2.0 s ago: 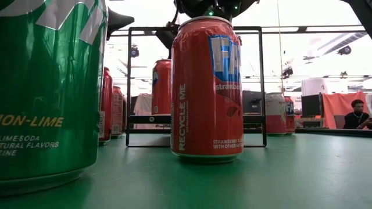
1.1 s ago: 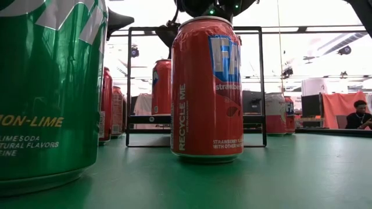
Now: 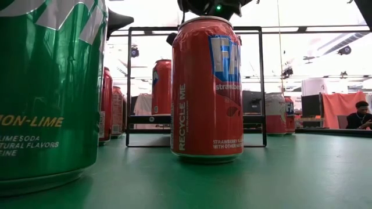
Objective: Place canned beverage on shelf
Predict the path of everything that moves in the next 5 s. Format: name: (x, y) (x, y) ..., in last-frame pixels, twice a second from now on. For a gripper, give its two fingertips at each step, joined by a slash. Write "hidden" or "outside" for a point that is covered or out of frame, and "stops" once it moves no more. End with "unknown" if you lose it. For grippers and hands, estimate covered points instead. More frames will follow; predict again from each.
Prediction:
right gripper: (183, 64)/(220, 65) (183, 57)/(216, 59) (182, 46)/(211, 47) (181, 31)/(207, 32) (174, 26)/(213, 24) (171, 25)/(216, 21) (175, 27)/(215, 24) (183, 31)/(212, 30) (227, 63)/(248, 62) (254, 85)/(269, 82) (262, 93)/(277, 90)

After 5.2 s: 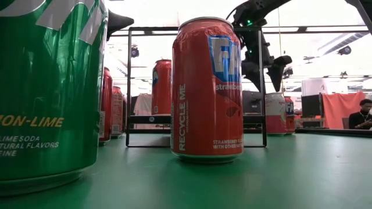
white and pink can: (275, 114) (276, 114) (272, 114) (268, 114) (264, 114) (264, 114) (264, 114) (264, 114) (263, 114) (259, 109) (245, 95)
right gripper: (263, 95)/(277, 92) (267, 100)/(280, 96) (262, 97)/(276, 94) (257, 94)/(271, 92) (252, 92)/(266, 89) (251, 91)/(266, 90) (253, 93)/(265, 91) (254, 96)/(271, 93) (254, 101)/(273, 97) (251, 98)/(270, 94) (238, 84)/(257, 80)

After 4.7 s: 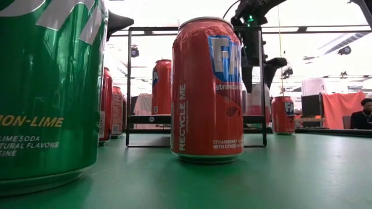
white and pink can: (257, 106) (238, 88) hidden hidden hidden hidden hidden hidden hidden hidden hidden
right gripper: (249, 93)/(269, 91) (230, 78)/(250, 74) (223, 78)/(243, 77) (214, 78)/(234, 78) (213, 78)/(233, 78) (211, 79)/(232, 79) (210, 80)/(231, 80) (209, 81)/(230, 81) (207, 75)/(228, 75) (204, 68)/(226, 68) (206, 69)/(227, 69)

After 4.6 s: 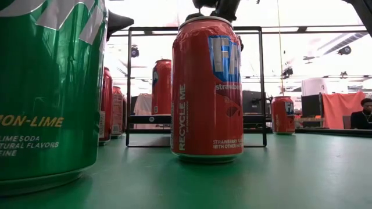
right gripper: (203, 67)/(226, 67) (206, 70)/(228, 70) (209, 73)/(230, 73) (212, 77)/(233, 77) (203, 63)/(224, 63) (203, 66)/(224, 66) (202, 68)/(223, 68) (202, 66)/(223, 66) (201, 64)/(222, 64) (201, 63)/(222, 63) (199, 62)/(220, 62)

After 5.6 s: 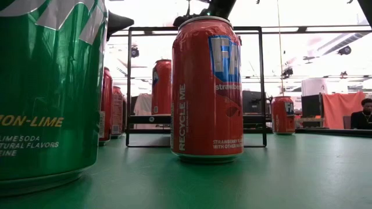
right gripper: (192, 57)/(213, 57) (198, 60)/(219, 60) (200, 61)/(221, 61) (200, 61)/(221, 61) (199, 61)/(220, 61) (195, 57)/(216, 57) (195, 41)/(216, 41) (197, 51)/(218, 51) (202, 62)/(222, 62) stops

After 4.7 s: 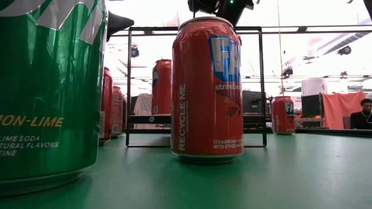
right gripper: (202, 64)/(223, 64) (202, 65)/(223, 65) (204, 65)/(225, 65) (204, 66)/(225, 66) (204, 68)/(225, 68) (202, 68)/(224, 68) (199, 68)/(222, 68) (196, 67)/(221, 67) (195, 67)/(222, 67) (195, 71)/(224, 71) (195, 71)/(224, 71)

